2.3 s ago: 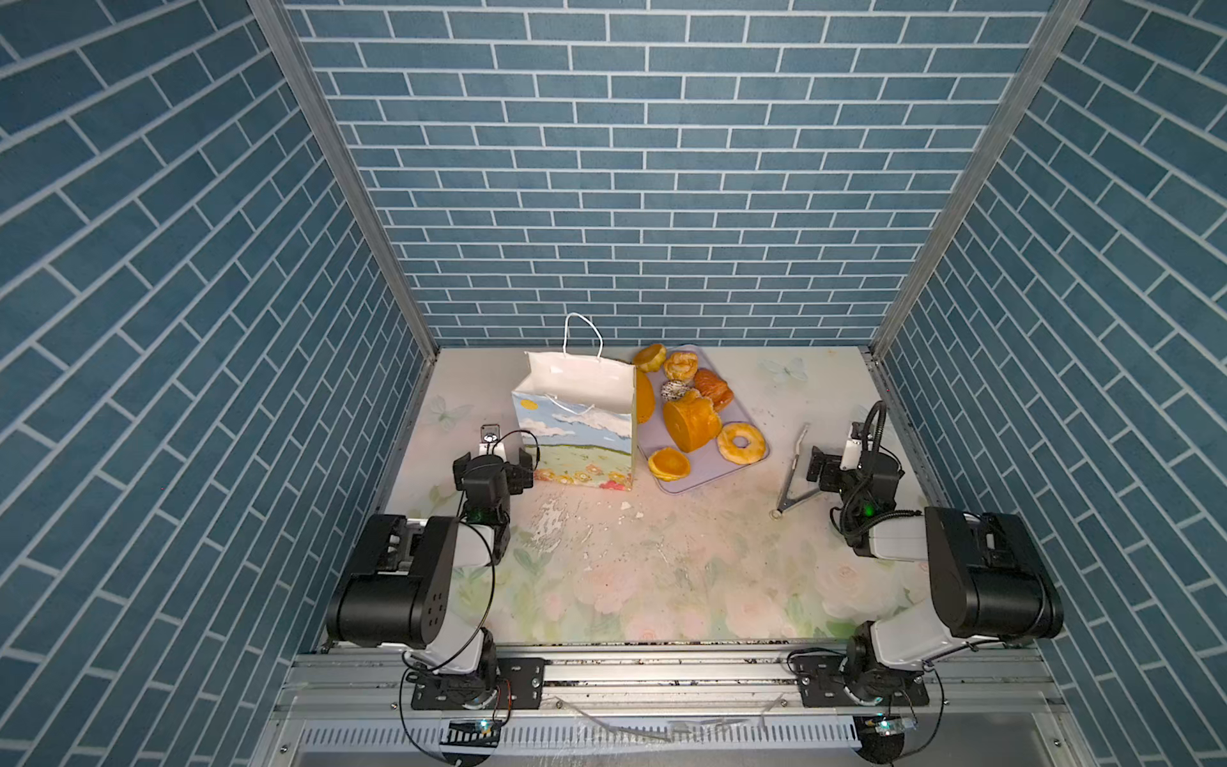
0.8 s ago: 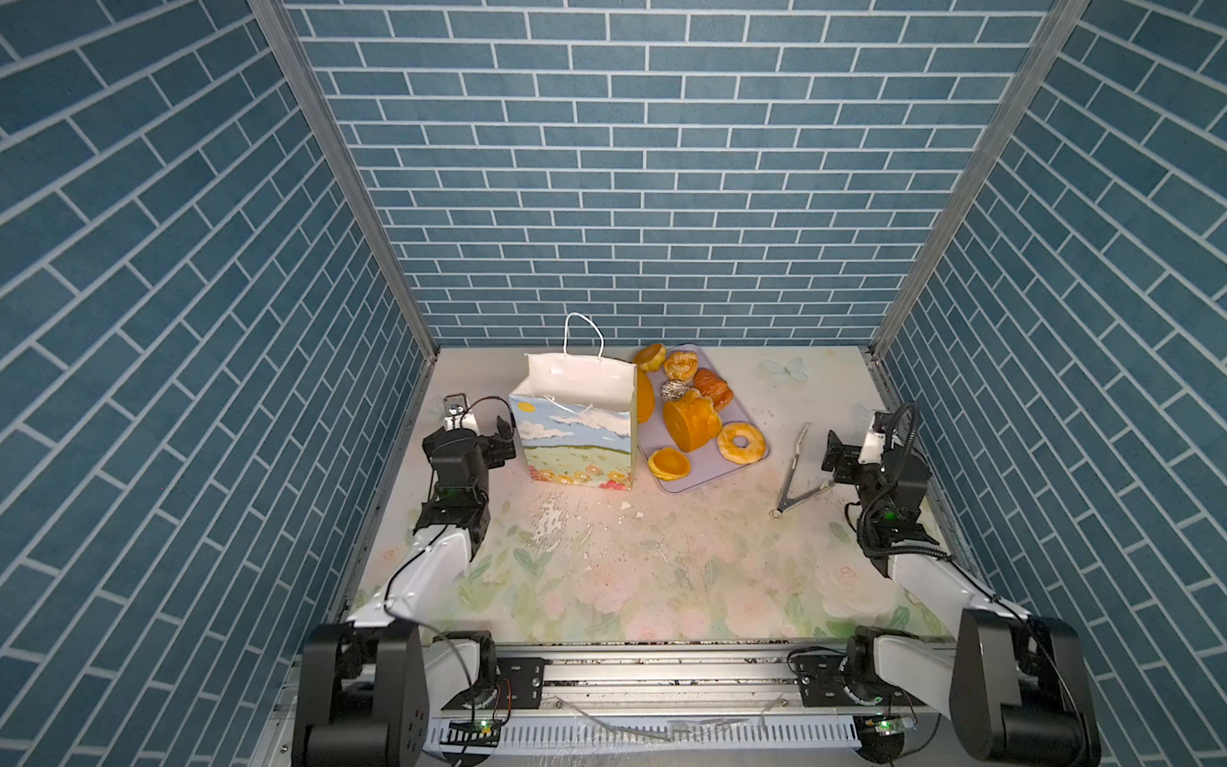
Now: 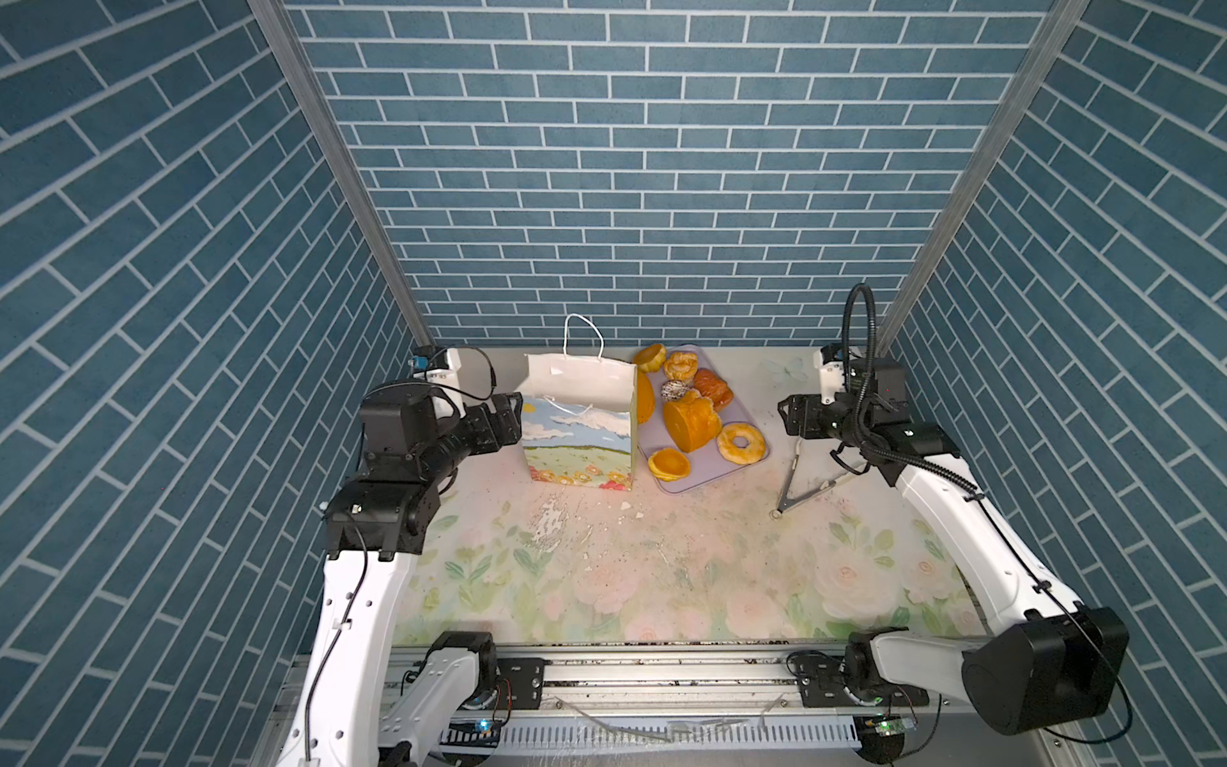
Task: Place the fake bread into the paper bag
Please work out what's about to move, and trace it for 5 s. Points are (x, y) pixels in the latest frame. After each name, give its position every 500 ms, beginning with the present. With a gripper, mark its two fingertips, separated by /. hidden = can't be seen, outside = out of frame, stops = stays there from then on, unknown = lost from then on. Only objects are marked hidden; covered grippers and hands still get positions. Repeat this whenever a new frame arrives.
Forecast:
printed paper bag: (577, 422) (577, 422) (577, 422) (577, 422) (573, 433) (554, 448) (538, 461) (535, 462) (535, 462) (535, 462) (544, 459)
robot's left gripper: (469, 405)/(520, 397) (501, 427)/(552, 418) (536, 426)/(572, 411) (565, 404)/(583, 395) (548, 393)/(549, 393) (533, 393)/(535, 393) (503, 403)/(524, 400) (458, 406)/(499, 396) (471, 413)/(506, 402) (422, 427)/(465, 412) (462, 438)/(472, 434)
robot's right gripper: (779, 406)/(816, 405) (736, 418)/(770, 413) (703, 405)/(735, 395) (671, 373)/(702, 364) (636, 389)/(662, 379) (650, 423)/(676, 409) (661, 397)/(690, 386) (649, 376)/(676, 368) (598, 368)/(618, 359) (560, 387)/(578, 375) (549, 393)/(555, 388)

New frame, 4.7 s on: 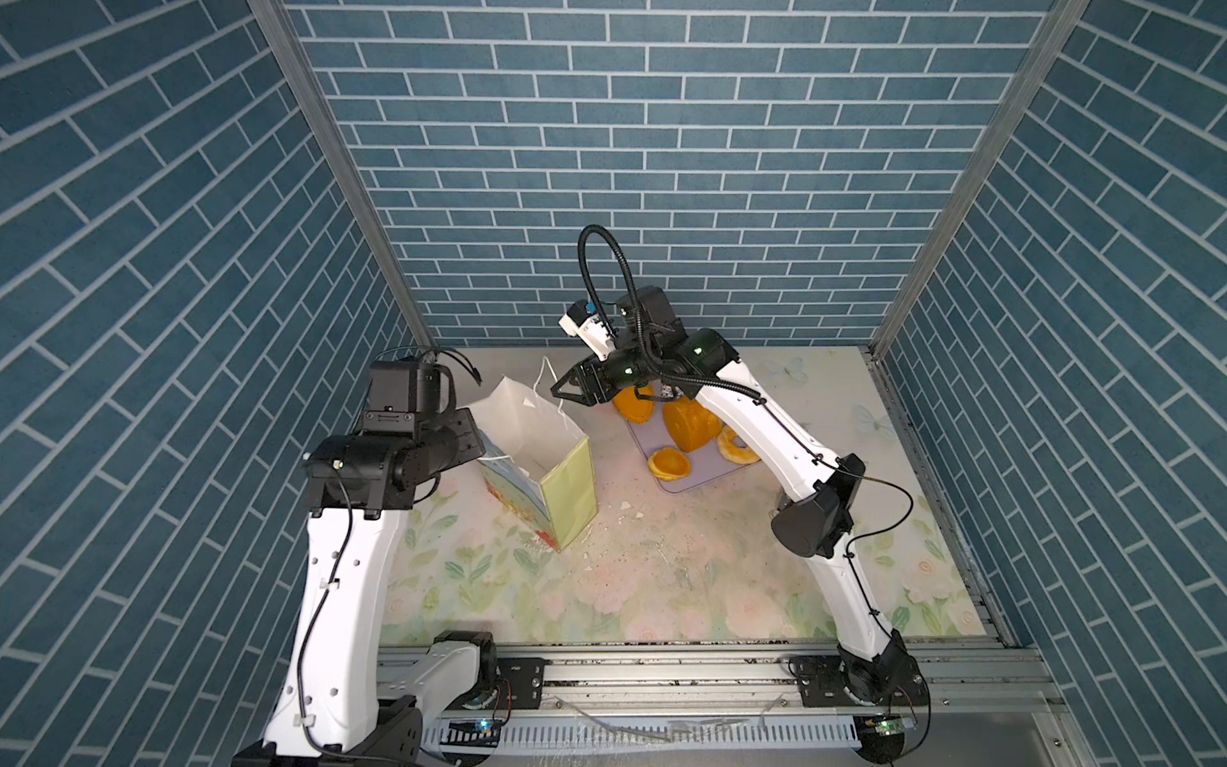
printed paper bag: (535, 462) (550, 456) (566, 451) (569, 454) (571, 451) (568, 447) (569, 447) (569, 447) (579, 439) stops
robot's left gripper: (442, 443)/(474, 431) (477, 429)/(478, 429) (501, 409)/(502, 408) (509, 397)/(510, 397) (512, 395)/(513, 395) (515, 400)/(516, 400) (518, 397)/(519, 397) (519, 399)/(519, 399) (533, 394)/(533, 394) (517, 390)/(545, 387) (484, 383)/(529, 378)
robot's right gripper: (552, 393)/(567, 382) (553, 387)/(553, 387) (595, 393)/(595, 392) (599, 392)/(599, 391) (596, 394)/(600, 393) (591, 396)/(608, 390) (593, 378)/(610, 373) (605, 369)/(606, 369) (625, 381)/(626, 381) (611, 381)/(648, 374) (707, 362)/(762, 364)

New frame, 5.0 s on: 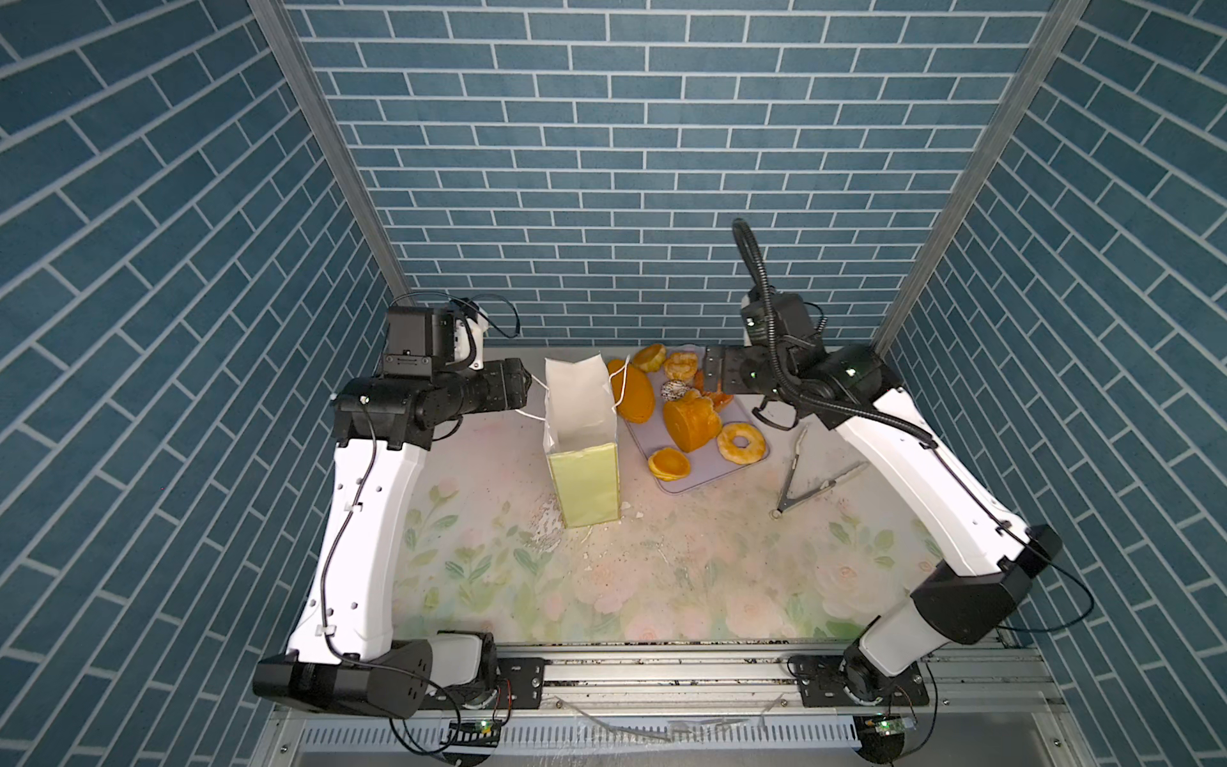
robot's left gripper: (484, 383)/(529, 378) (446, 389)/(495, 376) (454, 405)/(498, 387) stops
robot's right gripper: (707, 362)/(761, 364) (798, 454)/(848, 478) (786, 473)/(828, 505) (788, 483)/(822, 512) (789, 481)/(818, 506) (786, 484)/(812, 504) (789, 487)/(813, 499) (789, 496)/(817, 503) (786, 496)/(818, 507) (789, 494)/(816, 504) (802, 485)/(830, 495)

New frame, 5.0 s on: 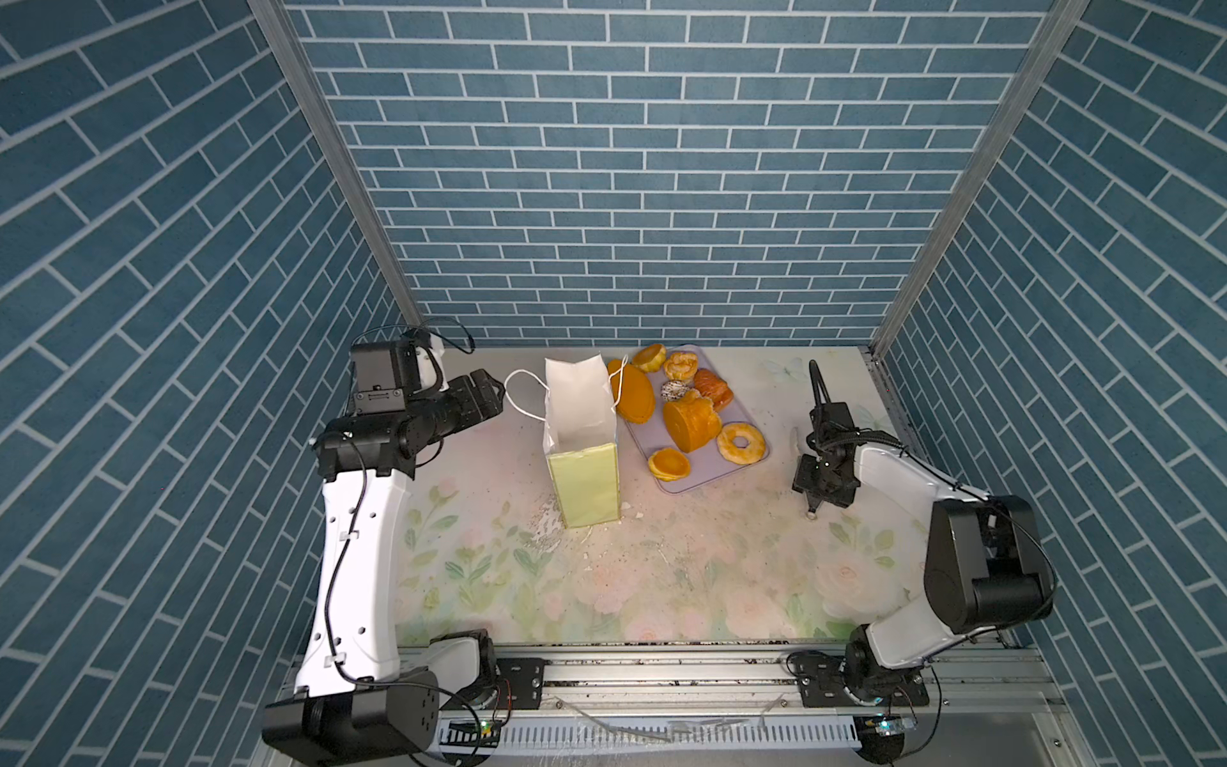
metal tongs: (817, 474) (815, 491) (815, 491) (815, 491) (815, 489) (817, 489) (824, 473) (839, 440) (843, 440) (827, 465) (819, 477)
robot's right gripper: (801, 487)/(827, 497) (814, 470)/(845, 479) (802, 490)/(839, 500) (791, 505)/(826, 517) (793, 503)/(825, 516) (797, 503)/(820, 512) (806, 490)/(825, 496) (817, 474)/(838, 479) (821, 468)/(842, 472) (811, 489)/(829, 492) (803, 501)/(821, 505)

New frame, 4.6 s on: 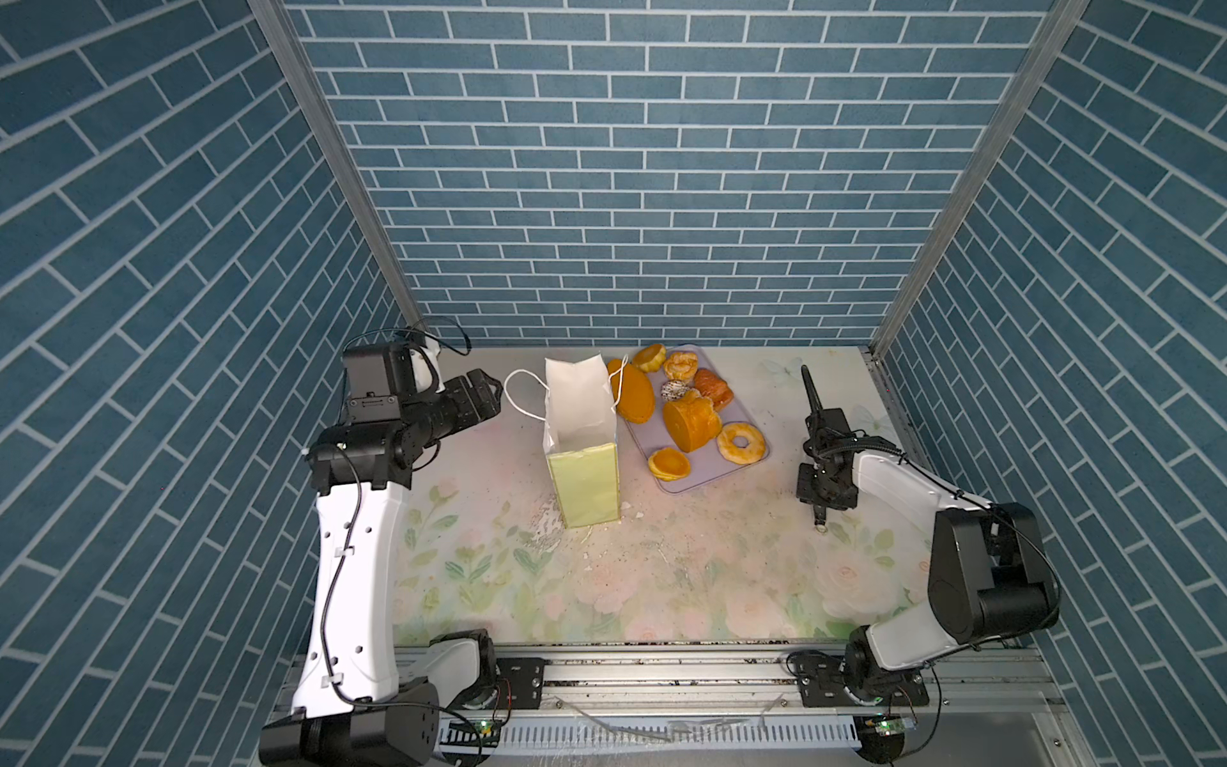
metal tongs: (822, 472) (818, 479) (815, 485) (815, 488) (815, 489) (817, 486) (820, 482) (841, 431) (829, 414) (750, 407) (713, 416)
robot's right gripper: (808, 496)/(826, 500) (801, 504)/(821, 509) (798, 504)/(824, 511) (796, 507)/(827, 515) (794, 512)/(826, 521) (795, 511)/(821, 519) (804, 511)/(823, 518) (823, 470)/(845, 475) (825, 449)/(848, 452) (759, 424)/(780, 418) (731, 433)/(754, 425)

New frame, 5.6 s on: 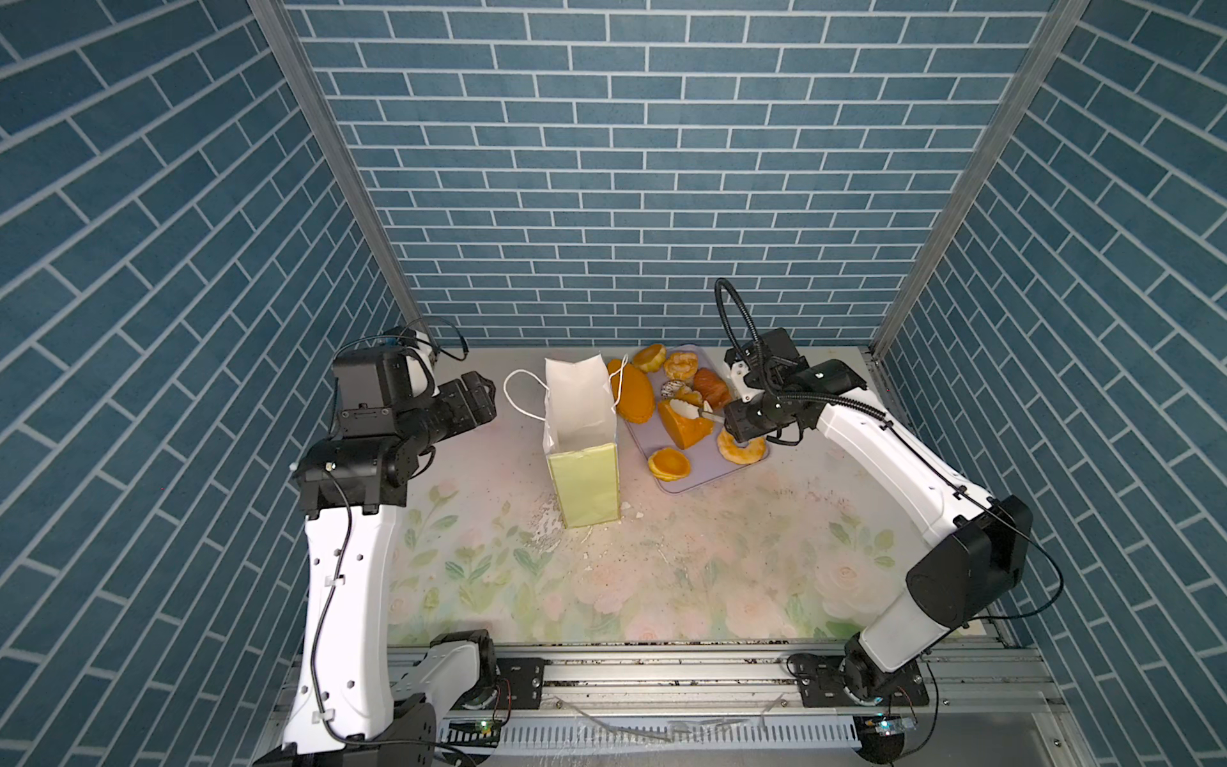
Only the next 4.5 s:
metal tongs: (711, 414) (705, 419) (705, 425) (713, 420) (721, 406) (706, 347) (667, 327) (622, 350) (612, 383) (615, 414)
orange bread loaf: (686, 420) (691, 425) (690, 424) (693, 421) (698, 403) (676, 330) (629, 302) (579, 327) (571, 365) (577, 428)
robot's left gripper: (446, 403)/(492, 386) (446, 403)/(493, 386) (451, 401)/(497, 385) (464, 403)/(512, 392) (481, 401)/(526, 394) (495, 399)/(528, 392) (509, 391)/(524, 387) (515, 396)/(515, 396) stops
robot's right gripper: (727, 427)/(749, 419) (723, 429)/(745, 420) (712, 441)/(730, 433) (717, 435)/(732, 428) (725, 424)/(741, 419) (731, 365)/(749, 359) (671, 343)/(689, 333) (643, 372)/(659, 359) (628, 411)/(643, 399) (620, 412)/(646, 393)

